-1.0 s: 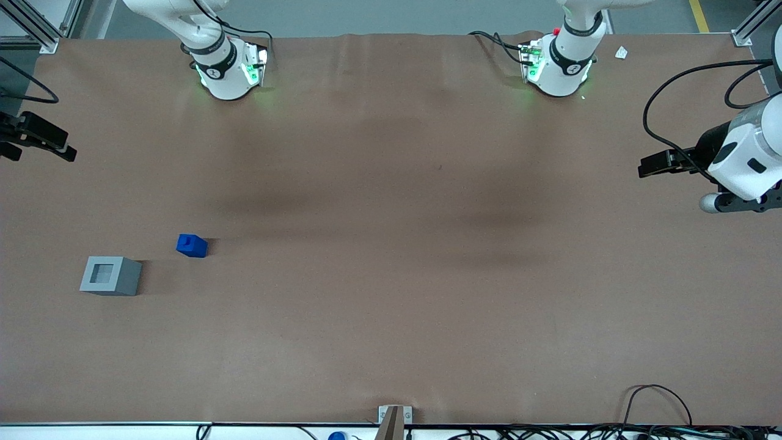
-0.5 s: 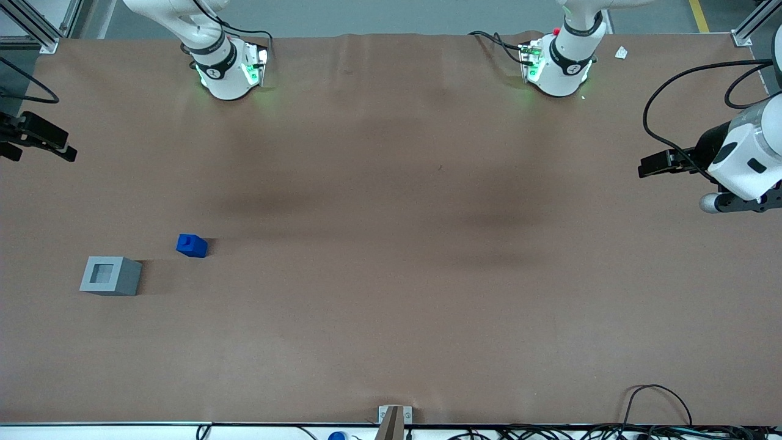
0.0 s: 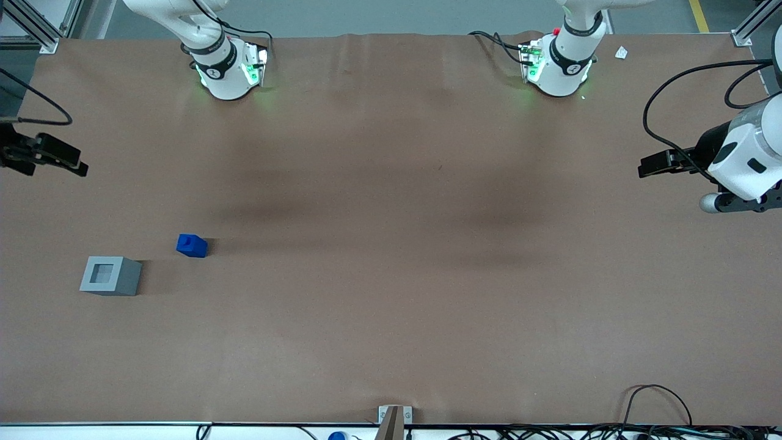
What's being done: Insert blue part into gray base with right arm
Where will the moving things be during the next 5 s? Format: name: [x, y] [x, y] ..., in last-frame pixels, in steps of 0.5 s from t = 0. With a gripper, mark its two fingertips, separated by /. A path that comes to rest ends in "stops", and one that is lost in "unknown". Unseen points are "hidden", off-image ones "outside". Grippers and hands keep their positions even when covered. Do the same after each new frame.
blue block part: [192, 246] [192, 246] [192, 246] [192, 246] [192, 246] [192, 246] [192, 247] [186, 248] [165, 251] [127, 256] [102, 262]
gripper: [37, 171]/[85, 172] [69, 209]/[112, 210] [96, 231]/[135, 233] [128, 240]/[161, 242] [152, 249]/[183, 250] [165, 247]/[194, 247] [173, 244]/[198, 245] [178, 245]/[195, 246] [154, 247]/[172, 248] [113, 254]/[132, 256] [85, 260]/[105, 261]

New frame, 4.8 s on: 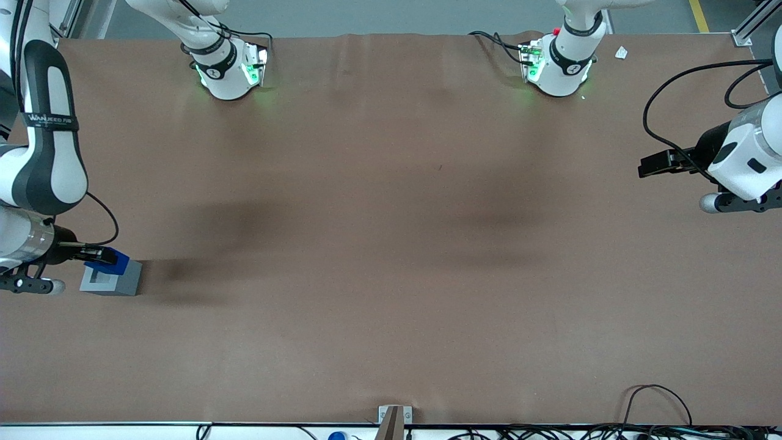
blue block part: [109, 260] [92, 264] stops
gripper: [94, 258]/[114, 260] [77, 262]/[97, 263] [78, 266]/[97, 267] [79, 269]/[98, 270] [79, 268]/[98, 270] [78, 268]/[97, 270] [80, 268]/[98, 270] [80, 268]/[99, 270] [84, 268]/[102, 270] [71, 269]/[105, 271] [59, 264]/[98, 266]

